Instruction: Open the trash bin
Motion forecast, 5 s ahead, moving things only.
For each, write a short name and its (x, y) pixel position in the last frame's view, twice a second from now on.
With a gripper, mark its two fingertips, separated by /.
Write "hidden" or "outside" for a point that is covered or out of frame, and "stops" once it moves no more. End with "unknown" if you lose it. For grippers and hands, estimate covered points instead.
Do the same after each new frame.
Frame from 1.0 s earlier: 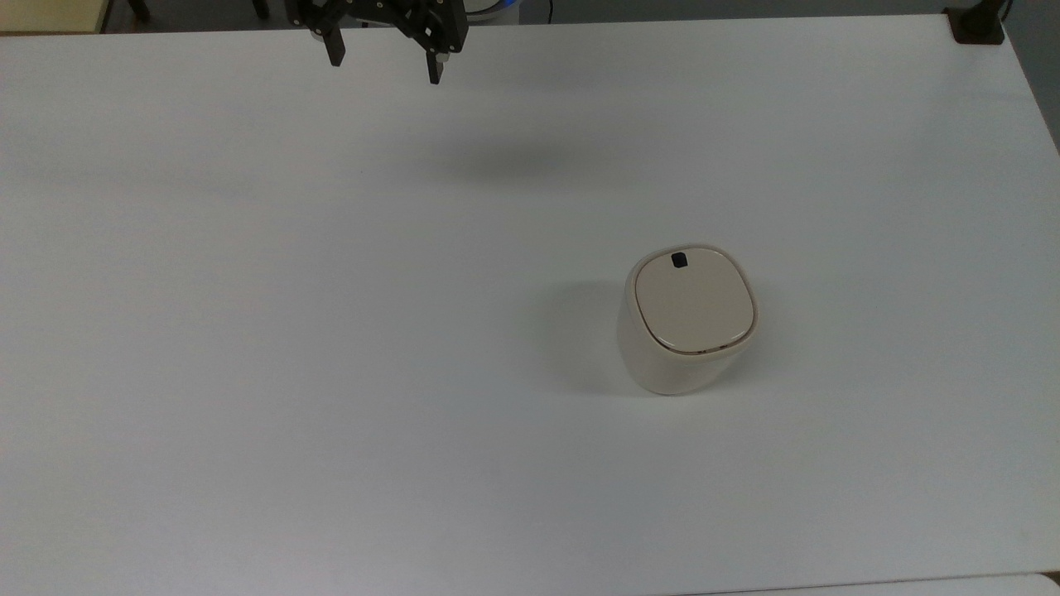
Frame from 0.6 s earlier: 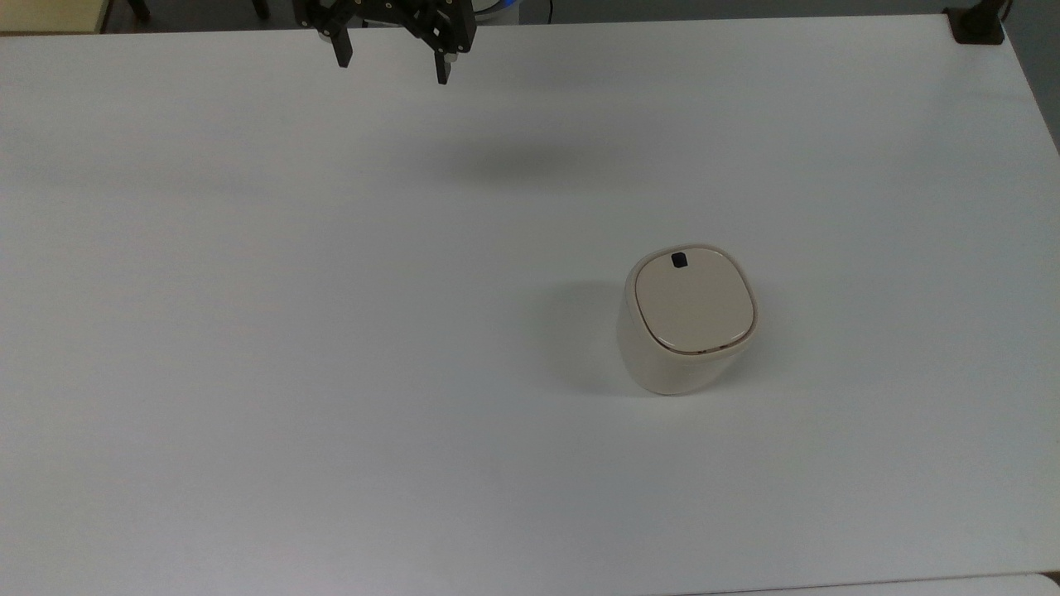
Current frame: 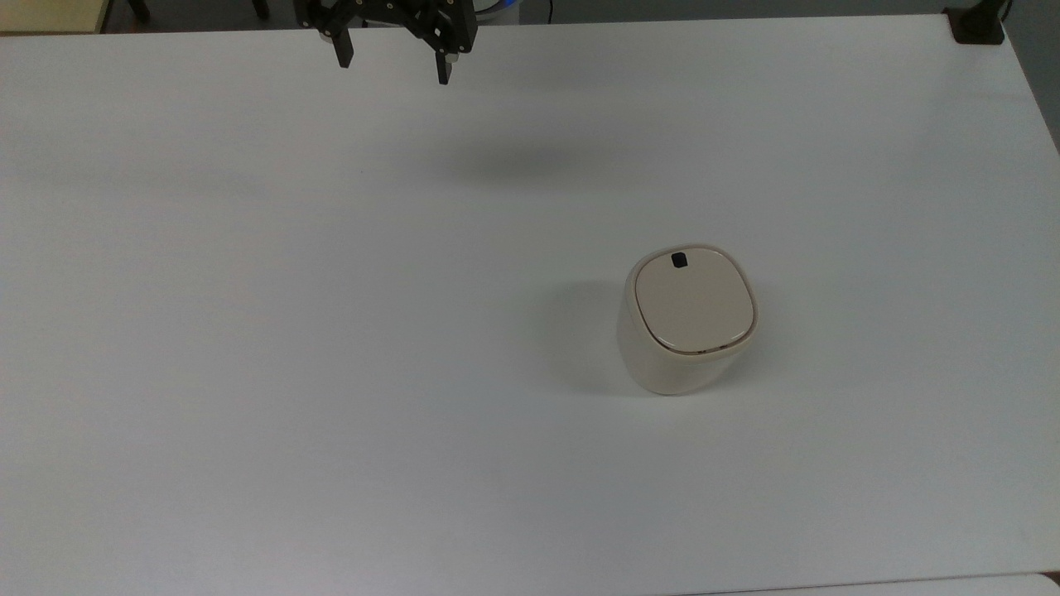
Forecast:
gripper: (352, 64)/(441, 79) (352, 71)/(444, 79) (437, 109)/(487, 111) (572, 199)/(572, 199) (632, 237)/(633, 237) (671, 268)/(672, 269) (690, 269)/(690, 269) (690, 272)/(691, 272) (654, 217)/(655, 217) (573, 139)/(574, 139) (474, 83)/(475, 83)

